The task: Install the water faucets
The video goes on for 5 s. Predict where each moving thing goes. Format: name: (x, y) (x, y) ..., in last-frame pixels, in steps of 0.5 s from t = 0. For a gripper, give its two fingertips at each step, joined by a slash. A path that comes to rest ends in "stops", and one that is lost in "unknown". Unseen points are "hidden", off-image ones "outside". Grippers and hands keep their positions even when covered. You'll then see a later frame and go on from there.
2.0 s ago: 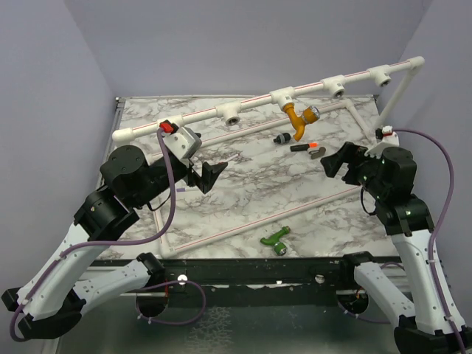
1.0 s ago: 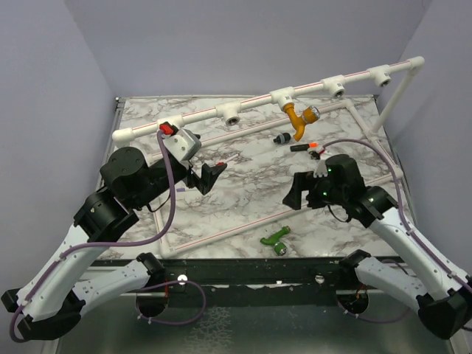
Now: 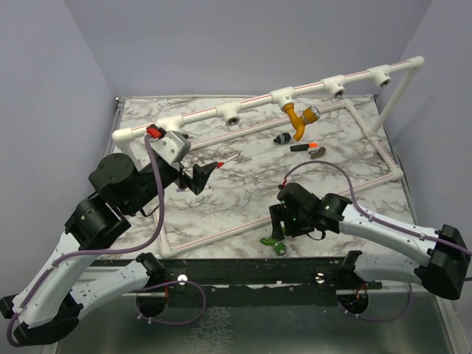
green faucet: (276, 240) (276, 240) (276, 240) (275, 239) (259, 232) (243, 234) (237, 237) stops
robot's left gripper: (191, 136)/(218, 161) (185, 138)/(213, 161) (185, 142)/(213, 164) (185, 144)/(213, 165) (187, 151)/(214, 170) (196, 171)/(220, 187) (209, 195)/(230, 208) (219, 222)/(236, 229) (223, 229)/(234, 234) (227, 233)/(231, 235) (227, 234)/(231, 236)
robot's right gripper: (273, 235)/(292, 231) (274, 246)/(290, 240) (272, 249)/(285, 243) (273, 248)/(282, 243) (259, 236)/(266, 229) (244, 244)/(245, 232) (242, 242)/(237, 231) (239, 235)/(233, 226) (236, 232)/(230, 225) (237, 233)/(230, 226) (240, 233)/(229, 218)

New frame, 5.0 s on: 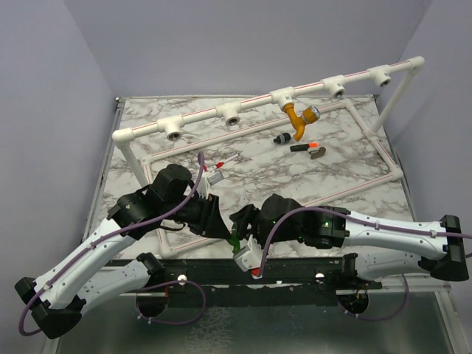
green faucet: (235, 236) (235, 230) (236, 209) (240, 194) (247, 186) (251, 183) (253, 181) (255, 180) (255, 181) (257, 181) (266, 172)
robot's left gripper: (227, 234)/(231, 236) (226, 229)/(230, 231) (225, 207)/(230, 210) (231, 195)/(236, 198) (240, 188)/(243, 191) (243, 183)/(244, 188) (246, 181)/(247, 187) (246, 181)/(248, 187) (247, 181)/(248, 186) (245, 173)/(251, 189) (232, 148)/(248, 170)
robot's right gripper: (240, 233)/(229, 218) (249, 228)/(241, 205) (256, 210)/(267, 187) (255, 208)/(269, 191) (254, 206)/(259, 191) (259, 198)/(255, 186) (263, 191)/(258, 179) (261, 190)/(258, 182) (259, 189)/(258, 188) (261, 189)/(260, 187) (270, 178)/(270, 175)

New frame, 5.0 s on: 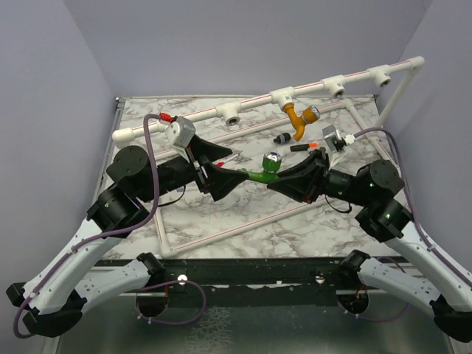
green faucet: (265, 173) (277, 159) (278, 147) (281, 141) (285, 135) (285, 133) (278, 140) (259, 154) (249, 152) (249, 142) (253, 132)
white pipe frame: (267, 146) (267, 146) (267, 146) (265, 143) stops
orange faucet: (300, 121) (300, 121) (300, 121) (298, 117) (296, 111) stops
robot's left gripper: (234, 151)/(249, 172) (206, 115)/(235, 133) (185, 98)/(218, 109) (160, 91)/(192, 94) (163, 95)/(192, 96) (176, 100)/(201, 103) (184, 105)/(207, 111) (184, 106)/(208, 112) (176, 108)/(202, 112) (163, 107)/(191, 108) (160, 106)/(189, 105)
robot's right gripper: (269, 180)/(269, 177) (280, 167)/(283, 165) (281, 153)/(284, 152) (282, 147)/(286, 146) (287, 138)/(290, 136) (287, 136)/(291, 134) (288, 146)/(291, 145) (261, 166)/(264, 164) (255, 158)/(258, 155) (252, 150)/(256, 147) (254, 141)/(259, 138)

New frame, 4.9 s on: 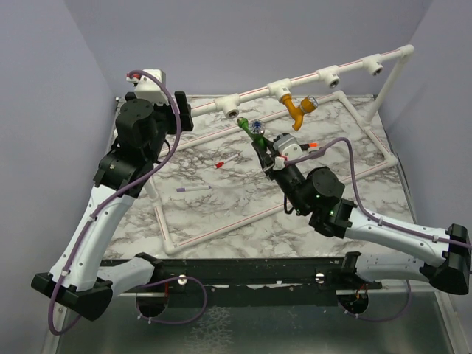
green faucet: (254, 133) (250, 131) (247, 128) (243, 128) (241, 128) (241, 127) (242, 128) (243, 128) (244, 130) (246, 132) (247, 134)
robot's left gripper: (160, 106)/(189, 105) (163, 107)/(193, 107) (164, 108)/(196, 108) (164, 109)/(197, 110) (164, 109)/(197, 110) (163, 110)/(197, 111) (163, 111)/(197, 112) (163, 111)/(197, 113) (163, 113)/(197, 115) (164, 115)/(198, 118) (165, 117)/(199, 119)
robot's right gripper: (255, 141)/(259, 138) (250, 141)/(254, 139) (247, 138)/(252, 136) (243, 139)/(248, 137) (243, 138)/(247, 136) (241, 137)/(246, 135) (241, 137)/(245, 136) (240, 137)/(245, 137) (241, 138)/(244, 139) (243, 138)/(245, 140) (245, 139)/(245, 141)

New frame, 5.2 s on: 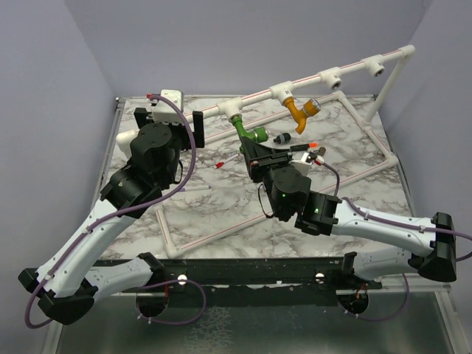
robot's left gripper: (165, 118)/(200, 120) (165, 122)/(200, 125) (167, 128)/(201, 132) (173, 134)/(206, 140) (173, 134)/(206, 140) (167, 118)/(202, 123) (171, 101)/(207, 108) (140, 95)/(175, 92) (126, 101)/(158, 94) (127, 107)/(158, 98) (129, 107)/(160, 99)
robot's right gripper: (245, 139)/(245, 142) (243, 137)/(242, 140) (244, 133)/(240, 148) (246, 137)/(246, 152) (257, 137)/(260, 149) (271, 142)/(283, 143) (269, 144)/(291, 133) (251, 157)/(274, 133) (243, 162)/(263, 135) (238, 166)/(255, 140) (238, 153)/(252, 136)

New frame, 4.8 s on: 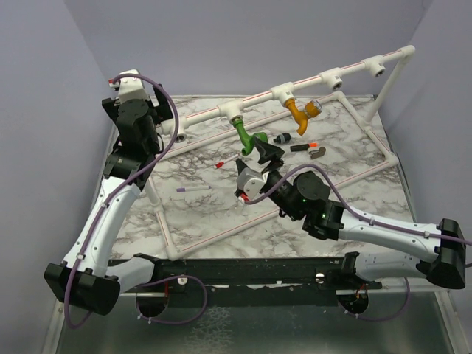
robot's left gripper: (129, 107)/(160, 99) (130, 108)/(161, 99) (131, 108)/(162, 100) (133, 107)/(165, 101) (143, 91)/(177, 84) (150, 87)/(185, 84) (163, 102)/(198, 103) (159, 103)/(195, 105) (159, 104)/(195, 106) stops
robot's right gripper: (236, 159)/(251, 138) (243, 146)/(250, 138) (247, 140)/(251, 137) (247, 138)/(253, 136) (247, 137)/(252, 137) (248, 139)/(252, 142) (249, 140)/(253, 142) (246, 130)/(260, 135) (238, 130)/(252, 134) (241, 135)/(244, 136) (240, 135)/(243, 138)

